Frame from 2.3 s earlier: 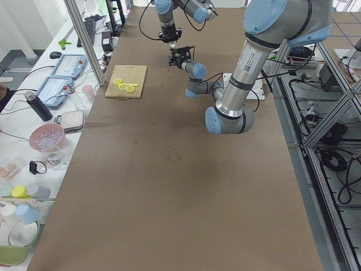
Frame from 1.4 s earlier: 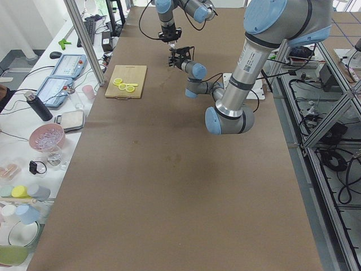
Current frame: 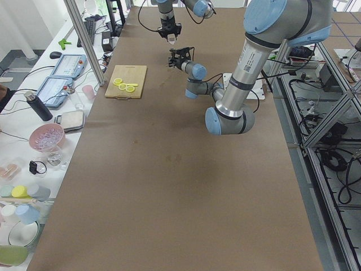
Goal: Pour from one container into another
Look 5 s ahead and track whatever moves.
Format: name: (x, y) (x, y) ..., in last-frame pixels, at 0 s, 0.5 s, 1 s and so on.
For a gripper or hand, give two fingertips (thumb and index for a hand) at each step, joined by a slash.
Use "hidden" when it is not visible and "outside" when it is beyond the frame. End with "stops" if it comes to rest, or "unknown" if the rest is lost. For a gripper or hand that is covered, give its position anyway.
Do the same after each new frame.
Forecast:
small clear glass cup: (172, 40) (172, 36) (172, 32) (171, 28) (169, 25) (167, 27) (166, 30) (167, 32) (168, 34) (169, 38) (168, 43)
metal jigger: (173, 56) (172, 57) (168, 60) (155, 67) (143, 76) (140, 86) (135, 92) (134, 99) (135, 106) (138, 113) (144, 120)
robot's left gripper: (170, 59)/(172, 58) (169, 59)/(172, 58) (164, 63)/(166, 62) (148, 69)/(150, 68) (139, 77)/(142, 76) (136, 87)/(138, 86) (131, 93)/(133, 92) (127, 101)/(129, 99) (128, 108)/(129, 105) (134, 117)/(134, 114) (140, 124)/(139, 121)
robot's right gripper: (176, 41)/(169, 42) (176, 36)/(169, 37) (176, 32)/(169, 32) (174, 28)/(167, 28) (174, 29)/(168, 29) (171, 32)/(165, 32) (170, 35)/(164, 35) (170, 37)/(164, 37) (172, 39)/(166, 39) (171, 40)/(165, 40) (171, 46)/(165, 45)

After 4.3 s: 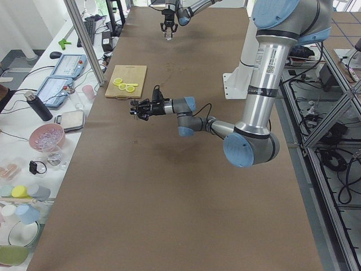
small clear glass cup: (169, 35) (168, 41) (168, 46) (168, 51) (169, 54) (171, 56) stops
metal jigger: (135, 110) (141, 117) (146, 123) (150, 125) (152, 127) (153, 129) (153, 130) stops
robot's left gripper: (130, 112)/(131, 110) (137, 121)/(137, 118) (143, 127)/(142, 124) (147, 129)/(147, 126) (148, 133)/(148, 130) (148, 135)/(148, 132) (149, 134)/(148, 131) (149, 136)/(148, 131) (151, 137)/(149, 127) (156, 135)/(154, 123) (161, 134)/(159, 122)
robot's right gripper: (172, 40)/(167, 39) (170, 42)/(164, 42) (171, 50)/(166, 49) (171, 56)/(166, 55) (173, 59)/(167, 58) (175, 60)/(169, 60) (175, 60)/(169, 60) (176, 60)/(168, 60) (177, 59)/(167, 58) (178, 58)/(167, 58) (177, 56)/(167, 56)

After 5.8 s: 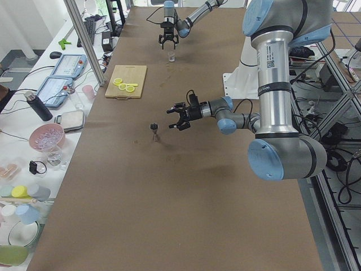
robot's left gripper: (168, 128)/(166, 115) (169, 109)/(169, 97) (162, 94)/(165, 84) (142, 95)/(147, 86) (130, 113)/(133, 101) (132, 135)/(132, 120) (144, 174)/(147, 157) (154, 201)/(158, 181) stops
robot's right gripper: (175, 51)/(164, 51) (171, 49)/(160, 48) (162, 43)/(152, 42) (155, 38)/(146, 36) (151, 36)/(141, 33) (149, 30)/(141, 25) (149, 21)/(142, 16) (152, 13)/(148, 9) (163, 9)/(164, 5) (174, 8)/(177, 4) (175, 10)/(178, 5)

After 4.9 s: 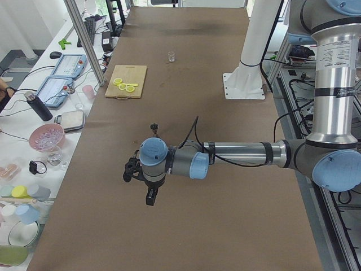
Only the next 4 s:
person's hand: outside outside (30, 60)/(36, 62) (43, 52)/(48, 52) (66, 36)/(71, 35) (87, 21)/(92, 19) stops
robot's right gripper: (175, 9)/(178, 5) (175, 11)/(177, 6) (177, 11)/(180, 7) (183, 11)/(185, 7) (185, 12)/(187, 8) (185, 12)/(188, 8) (185, 12)/(187, 8) (184, 12)/(186, 7) (182, 11)/(184, 6)

